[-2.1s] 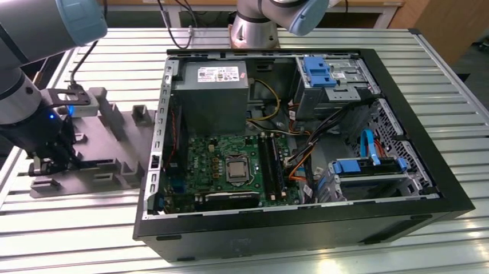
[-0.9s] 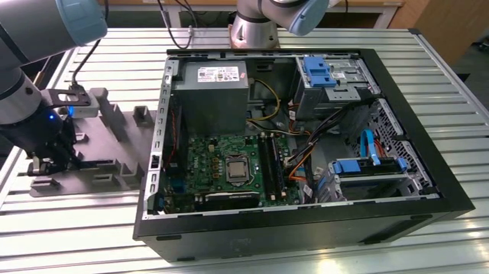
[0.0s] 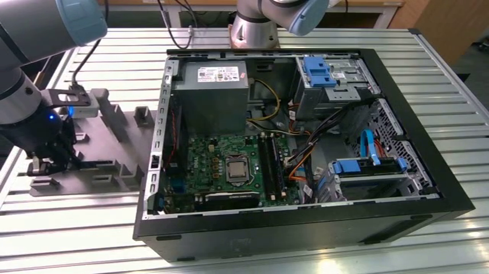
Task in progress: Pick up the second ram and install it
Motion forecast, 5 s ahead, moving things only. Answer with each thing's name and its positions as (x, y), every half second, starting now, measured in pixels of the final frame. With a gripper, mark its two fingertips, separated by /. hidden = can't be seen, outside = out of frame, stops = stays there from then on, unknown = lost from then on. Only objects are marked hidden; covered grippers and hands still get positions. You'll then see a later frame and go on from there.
RAM stick: (77, 165) (77, 165) (77, 165) (77, 165) (76, 165) (75, 164) (75, 163) (73, 162) (72, 160) (70, 158) (67, 156)
gripper: (81, 174)/(81, 176) (81, 174)/(81, 176) (81, 174)/(81, 176) (81, 174)/(81, 176) (81, 174)/(81, 176) (81, 174)/(80, 176) (80, 173)/(79, 175) (78, 172)/(78, 174) (76, 170)/(76, 172) (74, 168)/(74, 170) (72, 166)/(72, 168)

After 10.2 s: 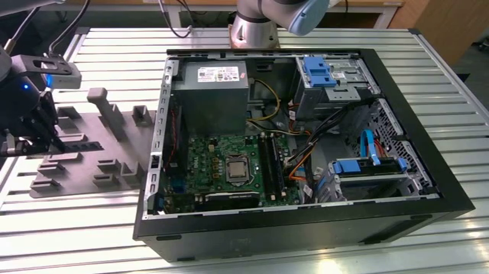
RAM stick: (60, 148) (60, 148) (60, 147) (59, 146) (58, 145) (56, 144) (55, 143) (54, 142) (54, 141) stops
gripper: (65, 160)/(65, 162) (65, 159)/(64, 161) (64, 159)/(64, 161) (63, 158)/(63, 160) (62, 157)/(62, 159) (61, 156)/(61, 158) (60, 155)/(59, 157) (59, 154)/(58, 156) (58, 153)/(57, 155) stops

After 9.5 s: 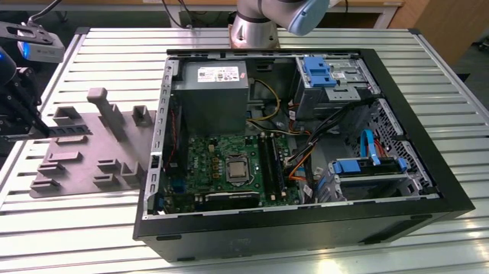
RAM stick: (47, 132) (46, 132) (46, 131) (45, 131) (45, 130) (44, 129) (43, 128) (42, 126) stops
gripper: (50, 146)/(49, 148) (49, 145)/(48, 147) (48, 145)/(48, 147) (48, 144)/(48, 146) (48, 144)/(47, 146) (47, 143)/(46, 145) (46, 143)/(45, 145) (45, 141)/(44, 143) stops

